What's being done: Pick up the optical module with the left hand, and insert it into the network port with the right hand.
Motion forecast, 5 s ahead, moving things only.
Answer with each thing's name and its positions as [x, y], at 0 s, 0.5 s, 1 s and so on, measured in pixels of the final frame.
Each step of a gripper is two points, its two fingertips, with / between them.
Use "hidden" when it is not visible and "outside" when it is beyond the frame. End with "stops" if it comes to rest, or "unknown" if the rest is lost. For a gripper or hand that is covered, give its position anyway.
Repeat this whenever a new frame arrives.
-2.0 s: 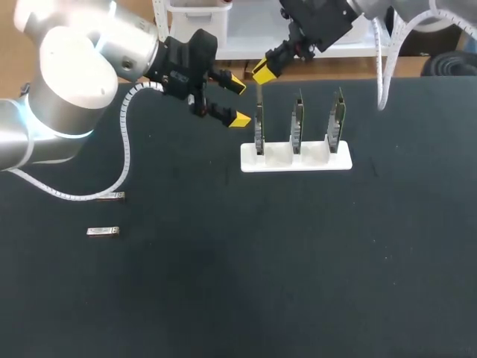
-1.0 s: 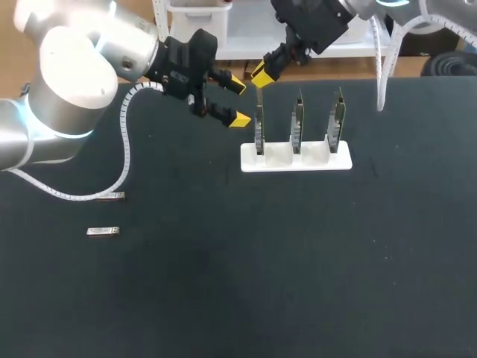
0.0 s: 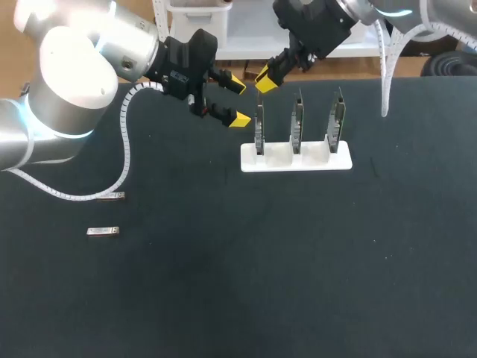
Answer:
robot's right gripper: [260, 87]/[260, 84] [260, 89]/[260, 85] [259, 91]/[260, 87] [264, 88]/[265, 68] [286, 91]/[284, 70] [285, 81]/[284, 76] [269, 84]/[269, 84] [258, 89]/[258, 88] stops

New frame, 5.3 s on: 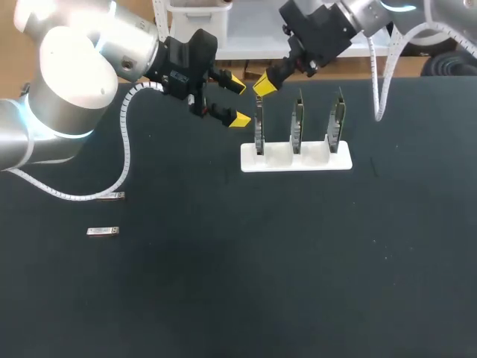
robot's right gripper: [257, 91]/[257, 91] [257, 92]/[257, 92] [257, 94]/[257, 93] [257, 94]/[257, 94] [256, 95]/[256, 94] [256, 94]/[256, 94] [258, 95]/[258, 95] [256, 93]/[256, 93] [274, 74]/[274, 74] [299, 70]/[299, 70] [313, 85]/[313, 85]

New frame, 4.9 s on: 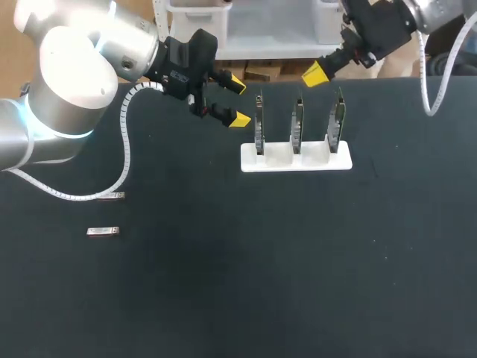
robot's left gripper: [242, 91]/[246, 121] [242, 91]/[246, 121] [242, 91]/[246, 121] [242, 91]/[246, 121] [242, 91]/[246, 121] [242, 91]/[246, 121] [241, 85]/[245, 117] [192, 97]/[195, 136] [127, 117]/[137, 154] [128, 115]/[138, 152] [112, 130]/[117, 168]
robot's right gripper: [307, 83]/[307, 83] [317, 85]/[317, 85] [318, 89]/[318, 89] [319, 91]/[319, 91] [320, 91]/[320, 91] [320, 100]/[319, 83] stops

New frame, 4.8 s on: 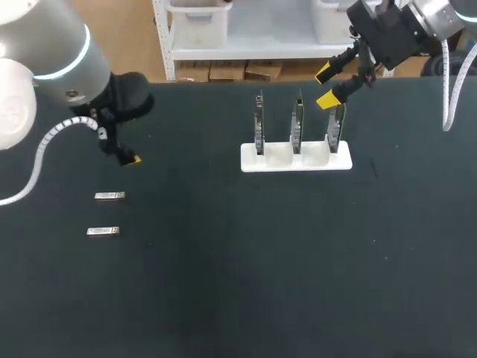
robot's left gripper: [129, 121]/[134, 160] [94, 151]/[99, 186] [90, 164]/[92, 198] [94, 167]/[92, 203] [94, 173]/[92, 210] [102, 174]/[100, 211] [103, 176]/[102, 212] [102, 179]/[100, 214] stops

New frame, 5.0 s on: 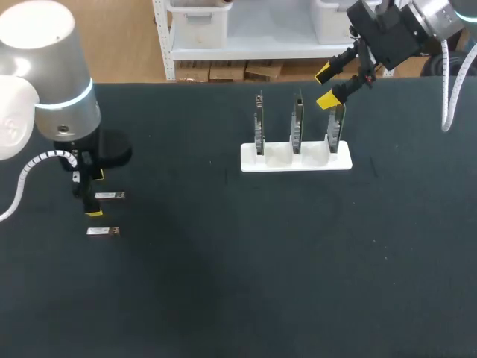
silver optical module: [110, 196] [110, 196] [110, 196] [122, 160] [134, 123] [147, 102] [160, 85] [174, 68] [199, 58] [241, 48] [274, 51]
robot's left gripper: [99, 179]/[97, 213] [100, 180]/[98, 213] [99, 187]/[99, 204] [105, 187]/[105, 191] [127, 134]/[128, 138] [119, 122]/[120, 126] [150, 105]/[151, 109] [173, 82]/[173, 86] [186, 73]/[186, 77] [246, 64]/[245, 69] [276, 67]/[275, 71]

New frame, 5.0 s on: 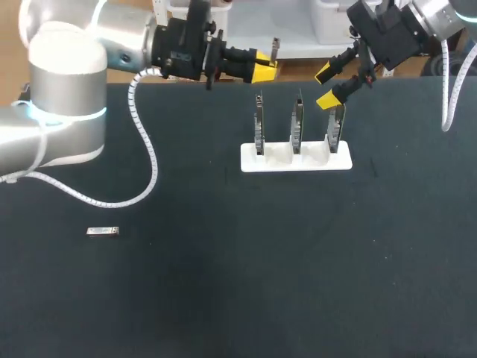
silver optical module: [274, 51] [296, 62] [302, 60] [307, 64] [308, 70] stops
robot's left gripper: [276, 67]/[275, 71] [295, 77]/[295, 81] [301, 75]/[301, 79] [302, 78]/[303, 82] [304, 86]/[305, 89] stops
robot's right gripper: [320, 103]/[319, 80] [320, 103]/[319, 80] [320, 103]/[319, 80] [320, 103]/[319, 80] [320, 103]/[319, 80] [320, 103]/[319, 80] [320, 103]/[319, 80] [320, 103]/[319, 80] [320, 103]/[319, 80] [326, 97]/[324, 73] [322, 89]/[319, 62]

